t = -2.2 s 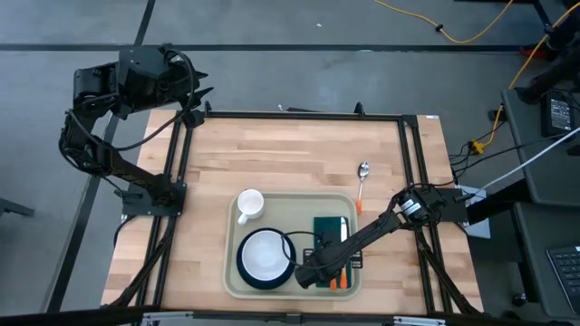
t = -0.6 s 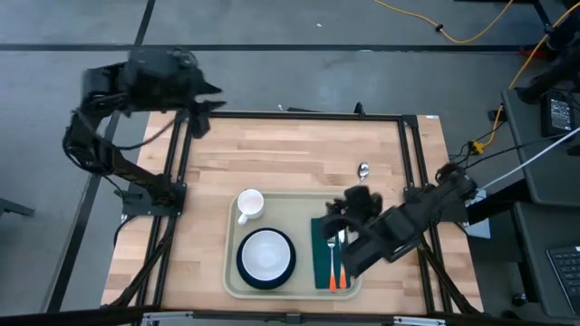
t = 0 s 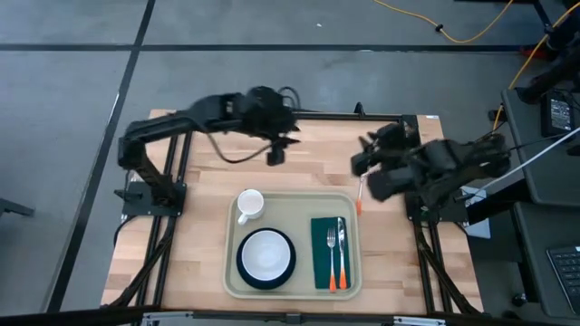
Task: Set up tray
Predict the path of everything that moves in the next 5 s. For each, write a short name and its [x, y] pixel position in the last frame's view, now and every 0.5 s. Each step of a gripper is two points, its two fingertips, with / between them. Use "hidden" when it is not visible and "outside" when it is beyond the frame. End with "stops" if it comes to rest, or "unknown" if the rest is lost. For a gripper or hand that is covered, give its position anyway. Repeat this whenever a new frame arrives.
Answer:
robot's left gripper: [297, 130]/[297, 140] [334, 151]/[334, 159] [370, 139]/[372, 148] [286, 118]/[289, 129] [196, 116]/[199, 126] [205, 160]/[203, 168] [228, 173]/[227, 180] [232, 171]/[232, 178] [232, 178]/[232, 185] [232, 181]/[231, 190] [232, 181]/[231, 190]
robot's right gripper: [359, 139]/[367, 136] [398, 137]/[405, 133] [406, 141]/[412, 136] [383, 155]/[390, 153] [355, 147]/[362, 146] [353, 141]/[360, 139] [353, 143]/[360, 142] [354, 143]/[361, 142] [361, 160]/[369, 160] [363, 171]/[371, 172] [357, 183]/[364, 184]

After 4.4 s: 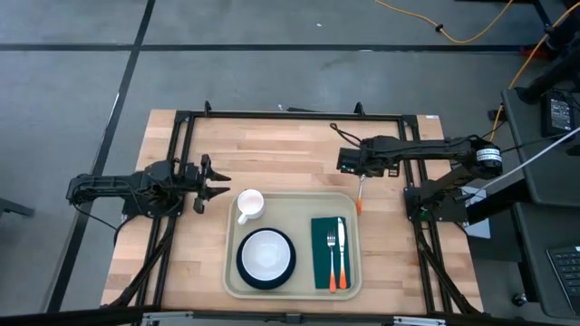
spoon with orange handle: [361, 187] [361, 187] [361, 187] [361, 187] [361, 187] [361, 187] [360, 187] [356, 181] [346, 198] [331, 229] [320, 255]
robot's right gripper: [362, 169]/[369, 170] [359, 182]/[365, 183] [356, 185]/[367, 187] [353, 183]/[366, 186] [354, 184]/[365, 186] [358, 185]/[363, 186] [361, 186]/[361, 186] [360, 183]/[360, 183] [335, 170]/[336, 170] [327, 221]/[328, 221] [317, 249]/[317, 249]

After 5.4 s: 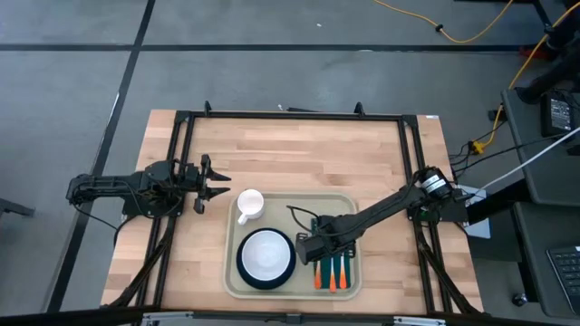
robot's right gripper: [318, 251]/[319, 251] [322, 247]/[323, 247] [318, 248]/[318, 248] [322, 248]/[322, 248] [321, 249]/[321, 249] [318, 250]/[320, 250] [318, 252]/[320, 252] [317, 251]/[319, 251] [315, 250]/[320, 250] [311, 248]/[324, 248] [303, 177]/[316, 173]

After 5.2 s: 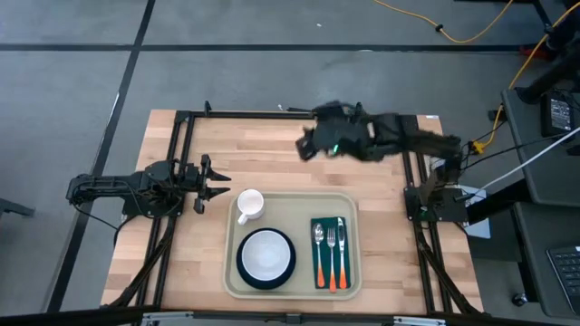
robot's right gripper: [302, 134]/[315, 127] [393, 106]/[406, 99] [395, 144]/[398, 133] [374, 187]/[370, 175] [361, 186]/[361, 179] stops

